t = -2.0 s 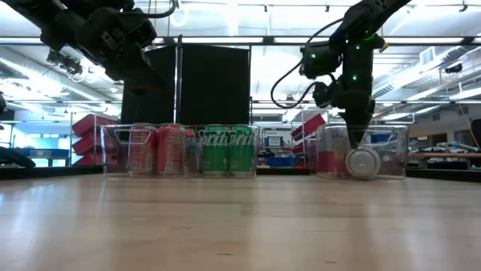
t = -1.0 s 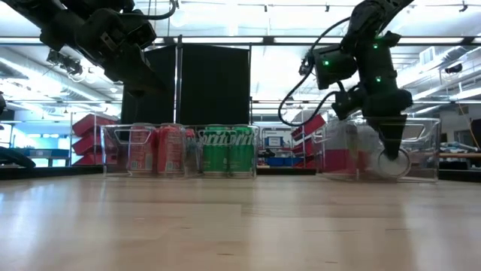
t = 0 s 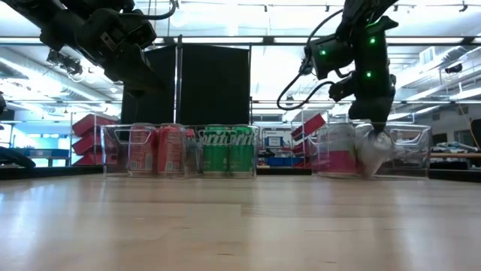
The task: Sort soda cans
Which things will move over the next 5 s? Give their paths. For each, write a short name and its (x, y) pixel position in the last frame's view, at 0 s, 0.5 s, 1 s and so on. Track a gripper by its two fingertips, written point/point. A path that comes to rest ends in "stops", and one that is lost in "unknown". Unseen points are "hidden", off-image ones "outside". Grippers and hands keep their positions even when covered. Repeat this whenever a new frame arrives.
pink and white soda can: (372, 153) (369, 151) (368, 151) (368, 151) (368, 151) (365, 151) (356, 151) (350, 151) (350, 151) (341, 151) (331, 151)
pink and white soda can: (340, 150) (340, 151) (340, 151) (340, 151) (340, 151) (337, 151) (328, 151) (322, 151) (322, 151) (312, 151) (301, 151)
clear plastic bin: (371, 151) (368, 151) (368, 151) (368, 151) (368, 151) (365, 151) (355, 152) (349, 152) (349, 152) (337, 152) (325, 152)
robot's left gripper: (166, 89)/(166, 89) (166, 89)/(166, 89) (166, 90)/(166, 90) (165, 91)/(165, 91) (164, 92)/(164, 92) (165, 90)/(165, 90) (165, 90)/(165, 90) (166, 90)/(166, 90) (182, 60)/(182, 60) (174, 69)/(174, 69) (175, 72)/(175, 72)
robot's right gripper: (381, 132)/(381, 132) (372, 130)/(372, 130) (365, 128)/(365, 128) (362, 129)/(362, 128) (390, 114)/(390, 114) (414, 141)/(414, 141) (382, 147)/(382, 147) (379, 145)/(379, 145) (374, 151)/(374, 151) (361, 150)/(361, 150) (350, 155)/(350, 155)

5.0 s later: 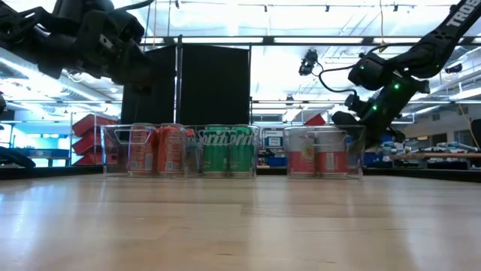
pink and white soda can: (331, 151) (319, 151) (304, 151) (295, 151) stops
pink and white soda can: (301, 151) (289, 151) (275, 151) (267, 151) stops
clear plastic bin: (325, 152) (309, 152) (296, 152) (289, 152) stops
clear plastic bin: (222, 151) (222, 151) (217, 151) (209, 151) stops
clear plastic bin: (145, 151) (145, 151) (141, 151) (132, 151) stops
green Sprite can: (241, 151) (241, 151) (237, 151) (230, 151) stops
green Sprite can: (216, 151) (216, 151) (211, 151) (204, 151) stops
red soda can: (171, 150) (171, 150) (167, 150) (159, 150) stops
red soda can: (143, 150) (143, 150) (139, 150) (132, 150) stops
robot's left gripper: (175, 72)/(175, 72) (173, 79)/(173, 79) (171, 85)/(171, 85) (171, 100)/(171, 100) (183, 125)/(183, 125) (179, 114)/(179, 114) (176, 112)/(176, 112) (180, 88)/(180, 88) (180, 71)/(180, 71) (174, 63)/(174, 63) (159, 53)/(159, 53)
robot's right gripper: (350, 155)/(350, 155) (336, 146)/(336, 146) (318, 157)/(318, 157) (312, 146)/(312, 146) (326, 131)/(326, 131) (311, 159)/(311, 159) (306, 159)/(306, 159) (314, 132)/(314, 132) (303, 106)/(303, 106) (312, 105)/(312, 105) (336, 102)/(336, 102)

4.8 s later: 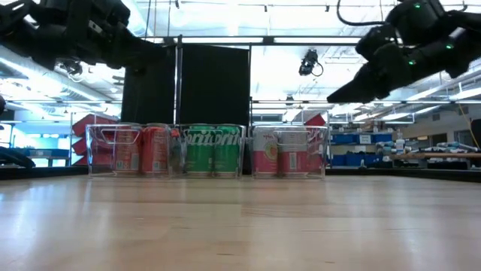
robot's left gripper: (167, 52)/(167, 52) (146, 60)/(146, 60) (136, 57)/(136, 57) (121, 51)/(121, 51) (122, 55)/(122, 55) (125, 75)/(125, 75) stops
robot's right gripper: (326, 100)/(326, 100) (347, 103)/(347, 103) (366, 103)/(366, 103) (373, 92)/(373, 92) (365, 90)/(365, 90) (364, 92)/(364, 92) (363, 97)/(363, 97) stops

